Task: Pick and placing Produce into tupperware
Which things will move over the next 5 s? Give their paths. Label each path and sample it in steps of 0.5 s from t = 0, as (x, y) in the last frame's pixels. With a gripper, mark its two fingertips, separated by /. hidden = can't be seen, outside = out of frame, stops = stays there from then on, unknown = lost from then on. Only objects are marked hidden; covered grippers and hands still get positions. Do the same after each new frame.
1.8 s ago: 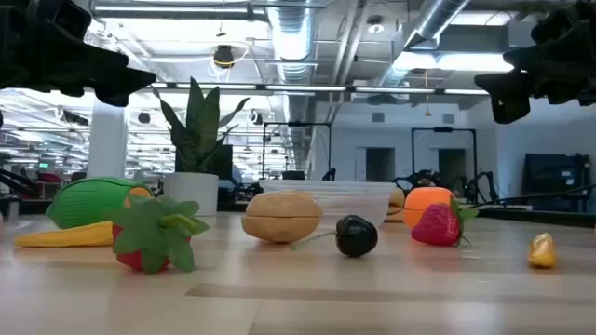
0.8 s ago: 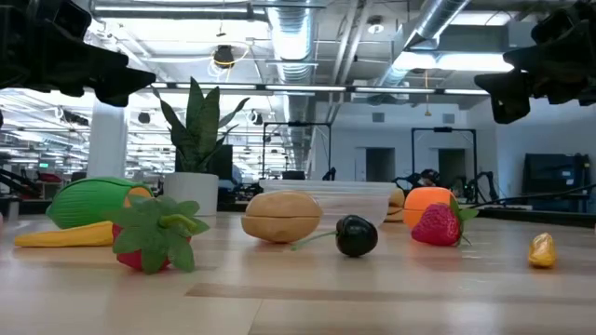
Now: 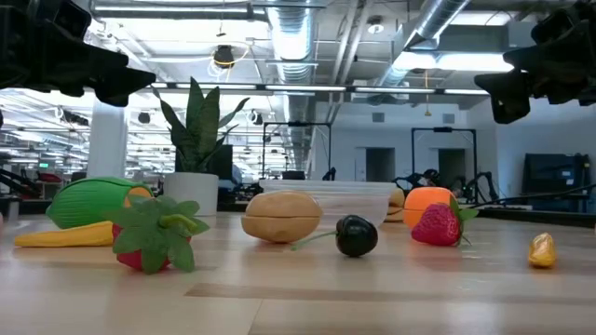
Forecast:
robot's left gripper: (154, 80)/(128, 65) (154, 80)/(128, 65) (154, 80)/(128, 65) (153, 85)/(133, 50) (161, 73)/(150, 32) (154, 54)/(136, 6) (154, 81)/(144, 34) (154, 98)/(148, 54) (146, 93)/(143, 45) (142, 37)/outside (159, 30)/outside
robot's right gripper: (500, 63)/(475, 82) (500, 63)/(475, 82) (500, 63)/(475, 82) (500, 63)/(475, 82) (501, 3)/(477, 41) (480, 21)/(466, 57) (495, 25)/(486, 65) outside/(455, 35) outside outside/(431, 3) (481, 59)/(473, 95)

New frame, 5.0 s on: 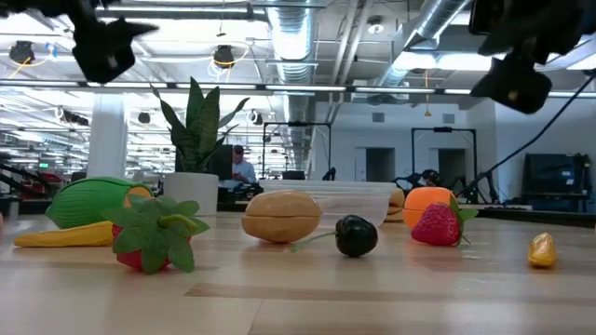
robot's left gripper: (159, 30)/outside (150, 61)/outside (143, 77)/(130, 16) (139, 86)/(127, 29) (142, 90)/(131, 36) (144, 98)/(136, 50) (139, 106)/(133, 61) (139, 106)/(133, 61) (138, 110)/(133, 67) stops
robot's right gripper: (481, 59)/(473, 95) (443, 109)/(446, 130) (410, 129)/(423, 142) (408, 129)/(426, 146) (425, 139)/(446, 154) (414, 160)/(437, 171) (404, 186)/(430, 193) (412, 199)/(436, 203) (409, 202)/(432, 206) (412, 206)/(432, 209) (413, 206)/(430, 209)

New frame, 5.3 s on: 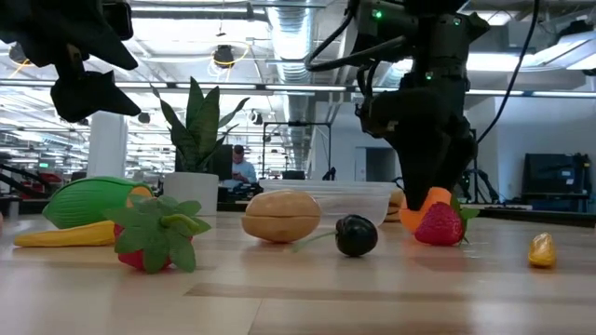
orange toy fruit: (426, 210) (426, 210) (426, 210) (426, 211) (427, 211) (427, 211) (434, 204) (428, 182) (415, 152) (405, 136) (391, 135)
robot's right gripper: (415, 210)/(432, 212) (412, 209)/(428, 212) (417, 210)/(432, 212) (421, 211)/(435, 212) (422, 211)/(433, 212) (424, 211)/(436, 213) (434, 207)/(446, 210) (419, 179)/(433, 186) (408, 145)/(421, 156) (401, 129)/(415, 142) (384, 129)/(400, 142)

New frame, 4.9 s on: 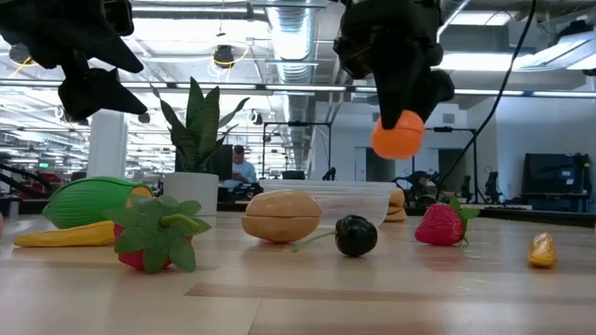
orange toy fruit: (398, 135) (365, 133) (333, 132) (301, 130) (291, 164) (292, 172) (300, 176) (298, 181) (292, 202) stops
robot's left gripper: (145, 109)/(140, 71) (147, 109)/(142, 72) (151, 108)/(150, 73) (153, 108)/(153, 75) (152, 111)/(153, 77) (152, 111)/(153, 77) (152, 111)/(153, 78) stops
robot's right gripper: (390, 130)/(405, 143) (340, 121)/(358, 137) (313, 122)/(330, 136) (291, 125)/(309, 138) (280, 164)/(298, 172) (283, 167)/(302, 174) (290, 171)/(311, 178) (290, 171)/(310, 178) (284, 169)/(311, 178) (295, 155)/(321, 168) (378, 82)/(391, 99)

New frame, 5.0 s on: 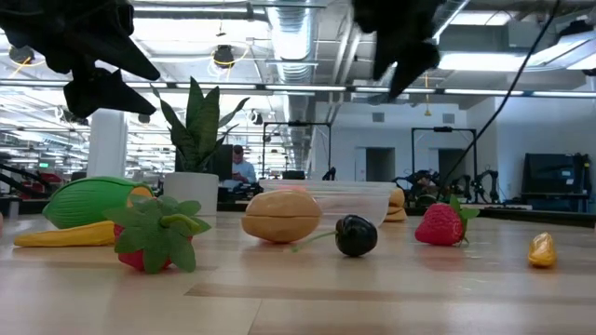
toy corn in green husk: (100, 204) (100, 204) (100, 204) (100, 204) (102, 203) (105, 203) (108, 202) (129, 183) (161, 151) (209, 115) (268, 78)
robot's left gripper: (155, 110)/(158, 78) (118, 111)/(87, 68) (139, 125)/(99, 103) (128, 173)/(70, 161) (133, 210)/(79, 211) (146, 229)/(98, 230) (143, 230)/(106, 231) (143, 230)/(105, 230) (188, 173)/(159, 165) (231, 151)/(217, 149) (287, 96)/(290, 88)
robot's right gripper: (378, 82)/(391, 99) (466, 42)/(468, 54) (514, 37)/(511, 48) (558, 36)/(557, 53) (559, 35)/(559, 52) (557, 32)/(558, 52) (556, 33)/(558, 52) (556, 33)/(558, 52) (554, 33)/(556, 52) (548, 31)/(550, 50) (552, 28)/(550, 47)

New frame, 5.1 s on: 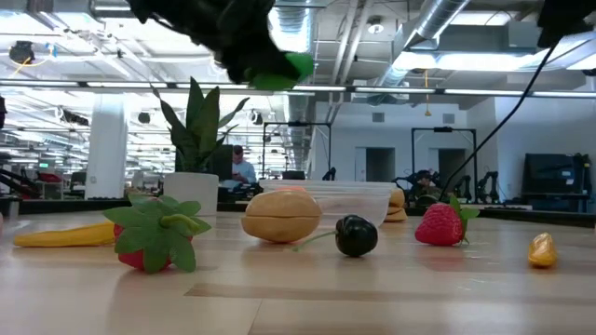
toy corn in green husk: (279, 71) (288, 60) (311, 61) (350, 123) (346, 161) (344, 188) (347, 205) stops
robot's left gripper: (295, 85)/(300, 76) (300, 75)/(308, 63) (326, 78)/(337, 64) (359, 141)/(375, 130) (349, 176)/(367, 167) (345, 177)/(368, 167) (379, 109)/(393, 85) (342, 8)/outside outside (283, 5)/outside (283, 7)/outside
robot's right gripper: (544, 27)/(542, 46) (530, 31)/(531, 46) (521, 30)/(524, 46) (520, 28)/(524, 45) (519, 27)/(524, 45) (517, 23)/(522, 43) outside/(586, 27) outside outside outside outside

